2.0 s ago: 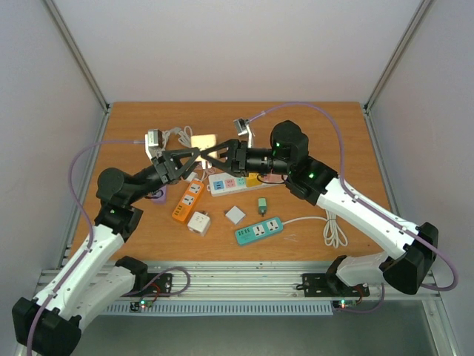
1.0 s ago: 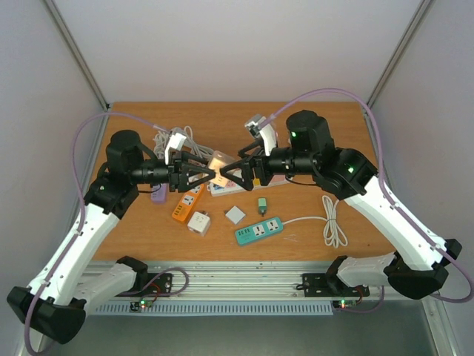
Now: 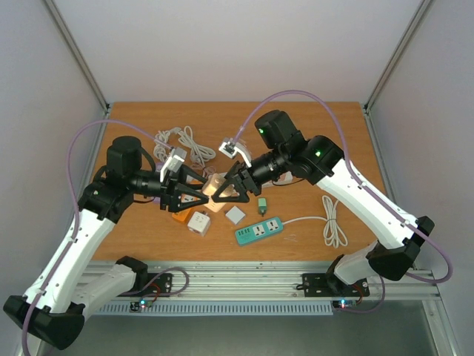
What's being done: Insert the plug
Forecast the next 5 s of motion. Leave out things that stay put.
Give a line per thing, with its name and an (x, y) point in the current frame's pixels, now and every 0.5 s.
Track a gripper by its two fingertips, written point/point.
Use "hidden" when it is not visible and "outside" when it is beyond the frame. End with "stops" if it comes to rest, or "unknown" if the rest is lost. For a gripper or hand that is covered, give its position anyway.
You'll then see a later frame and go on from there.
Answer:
peach cube adapter: (216, 192) (223, 177) hidden hidden hidden hidden hidden hidden hidden hidden (230, 179)
robot's left gripper: (212, 185)/(210, 200) (200, 166)/(210, 189) (154, 147)/(183, 159) (133, 147)/(166, 152) (133, 147)/(166, 151) (134, 147)/(167, 151) (136, 147)/(168, 151) (139, 148)/(171, 152) stops
robot's right gripper: (216, 203)/(215, 184) (217, 188)/(224, 172) (224, 175)/(237, 163) (219, 179)/(233, 170) (221, 181)/(235, 172) (221, 180)/(235, 172) (222, 180)/(236, 173) (222, 182)/(236, 174) (222, 181)/(236, 173) (222, 178)/(241, 166) (269, 156)/(293, 151)

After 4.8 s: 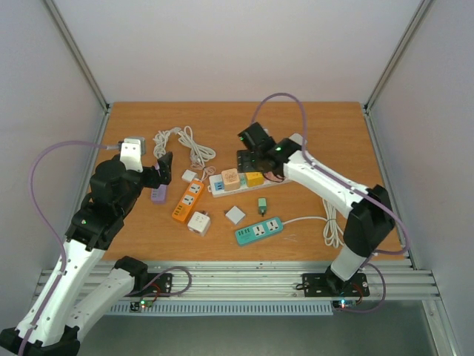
white rounded plug: (297, 141) hidden hidden hidden hidden hidden (267, 142) (245, 151) (219, 166) (211, 171) (209, 173)
robot's left gripper: (140, 150)/(172, 154) (141, 150)/(173, 154) (142, 150)/(173, 154) (144, 150)/(175, 155) (144, 150)/(175, 154) (148, 151)/(178, 155) (164, 154)/(191, 160) (193, 158)/(210, 156) (210, 169)/(219, 164) (214, 179)/(220, 177) (215, 183)/(217, 182)
robot's right gripper: (241, 163)/(262, 154) (284, 152)/(310, 153) (283, 134)/(307, 139) (284, 139)/(306, 145) (288, 141)/(304, 144) (295, 146)/(312, 148) (275, 145)/(294, 142) (239, 161)/(252, 148) (211, 183)/(219, 164) (210, 188)/(214, 167) (210, 191)/(212, 169)

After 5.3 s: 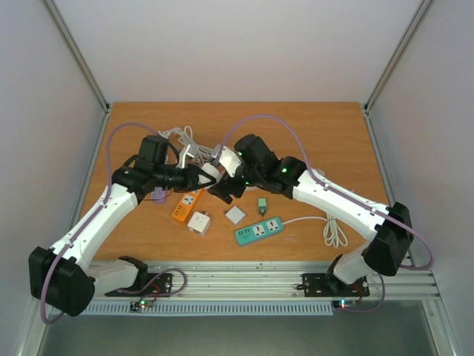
white rounded plug: (209, 174) (215, 181) (226, 187) (244, 194) (265, 198) (278, 199) (284, 199) (287, 199) (287, 198) (287, 198) hidden
teal power strip: (258, 231) (258, 231) (259, 230) (262, 227) (271, 215) (272, 213) (272, 213) (272, 213) (273, 212) stops
robot's left gripper: (213, 182)/(216, 181) (213, 185)/(216, 185) (226, 199)/(229, 201) (245, 204)/(247, 206) (263, 206)/(265, 208) (280, 208)/(282, 211) (284, 206)/(286, 209) (287, 204)/(289, 207) (286, 201)/(289, 204) stops
robot's right gripper: (212, 193)/(218, 163) (256, 203)/(277, 191) (299, 219)/(322, 223) (306, 219)/(329, 227) (307, 195)/(331, 199) (311, 181)/(337, 186) (324, 185)/(352, 193) (327, 188)/(356, 197) stops

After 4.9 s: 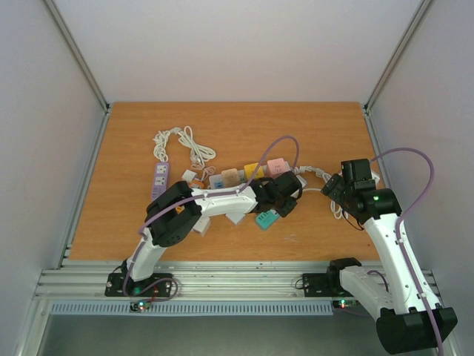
robot's left gripper: (287, 199)/(290, 202) (288, 201)/(291, 203) (289, 197)/(298, 206) (290, 196)/(295, 201) (292, 196)/(295, 199) (290, 191)/(300, 200) (240, 163)/(260, 173) (183, 144)/(215, 154) (166, 148)/(199, 155) (164, 148)/(197, 153) (167, 153)/(199, 155)
robot's right gripper: (328, 188)/(357, 197) (328, 188)/(358, 197) (328, 188)/(358, 197) (329, 189)/(359, 198) (328, 190)/(358, 198) (325, 189)/(355, 197) (296, 190)/(321, 187) (233, 218)/(249, 197) (229, 224)/(239, 206) (233, 225)/(241, 209) (237, 224)/(243, 211)

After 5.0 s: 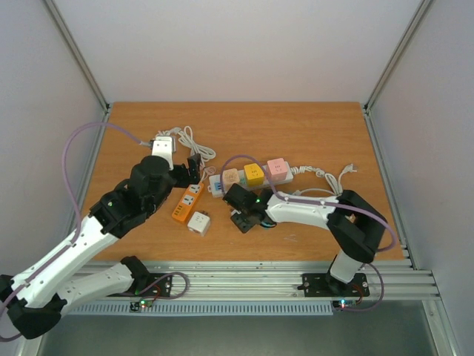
white square charger: hidden (248, 190) (246, 191) (241, 190) (237, 182) (230, 165) (230, 156) (232, 155) (233, 155) (236, 156) hidden
robot's left gripper: (169, 154)/(200, 156) (205, 178)/(227, 180) (228, 188)/(241, 188) (237, 190)/(243, 188) (232, 185)/(237, 185) (225, 168)/(229, 168) (227, 156)/(228, 156) (229, 157)/(231, 157) (229, 156)/(230, 157) (210, 163)/(223, 164) (178, 167)/(199, 170)
robot's right gripper: (239, 222)/(246, 209) (247, 203)/(256, 190) (239, 201)/(248, 186) (236, 199)/(244, 184) (233, 199)/(247, 177) (247, 175)/(261, 160) (237, 174)/(242, 162) (232, 168)/(234, 159) (231, 166)/(232, 161) (241, 168)/(246, 162) (266, 187)/(272, 181)

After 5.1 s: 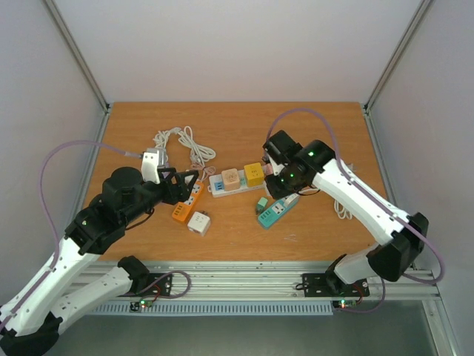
robot's right gripper: (271, 192)/(277, 186) (281, 204)/(286, 197) (278, 209)/(282, 202) (278, 210)/(282, 203) (280, 208)/(283, 201) (279, 207)/(282, 200) (276, 204)/(280, 197) (280, 206)/(283, 199) (279, 208)/(283, 201) (279, 208)/(282, 201) (276, 205)/(283, 192)

